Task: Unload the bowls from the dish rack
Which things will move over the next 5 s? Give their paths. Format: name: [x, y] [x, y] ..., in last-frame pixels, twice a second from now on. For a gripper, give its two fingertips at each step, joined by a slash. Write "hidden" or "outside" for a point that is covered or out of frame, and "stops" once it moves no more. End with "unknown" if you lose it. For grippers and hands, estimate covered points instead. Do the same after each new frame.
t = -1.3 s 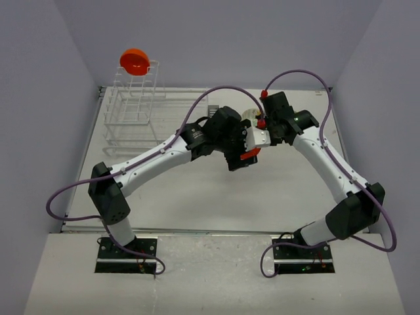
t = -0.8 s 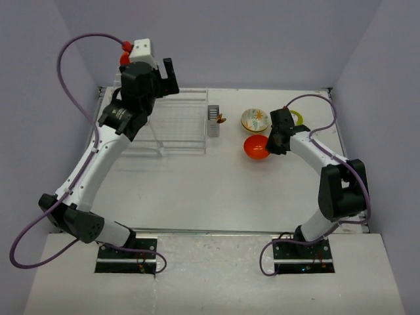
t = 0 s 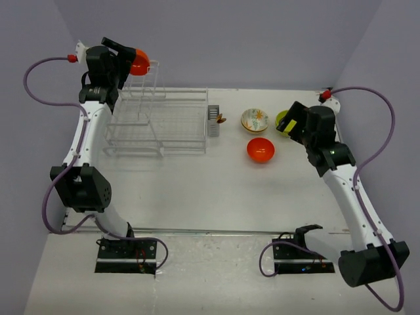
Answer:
orange bowl: [135, 62] [135, 62] [134, 61] [133, 58] [134, 36] [220, 129] [258, 163] [256, 165] [254, 166] [255, 157] [258, 144]
robot's left gripper: [125, 72]/[134, 50] [136, 70]/[140, 50] [137, 57]/[138, 49] [139, 50]/[139, 49] [136, 27]/[136, 26] [262, 146]/[262, 147] [254, 179]/[254, 180] [246, 184]/[246, 184] [246, 184]/[246, 184] [246, 181]/[246, 182] [213, 137]/[229, 158]
robot's right gripper: [281, 121]/[303, 132] [281, 125]/[304, 133] [279, 126]/[302, 133] [283, 126]/[306, 133] [282, 123]/[305, 130] [287, 103]/[311, 112] [254, 145]/[269, 145] [260, 151]/[271, 151] [260, 150]/[272, 149] [263, 161]/[264, 161] [280, 139]/[281, 140]

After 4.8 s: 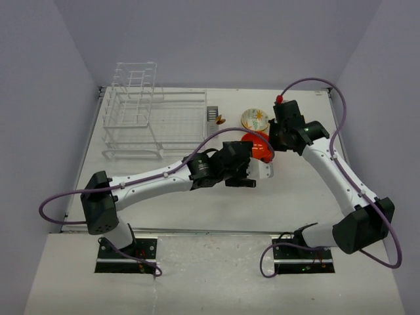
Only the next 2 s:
robot's left gripper: [238, 147]/[240, 173] [155, 128]/[184, 134] [153, 141]/[180, 146] [134, 137]/[161, 133] [110, 142]/[137, 134]
robot's right gripper: [270, 146]/[271, 147] [273, 144]/[274, 144] [271, 149]/[274, 150] [276, 129]/[296, 139] [315, 136]/[344, 144]

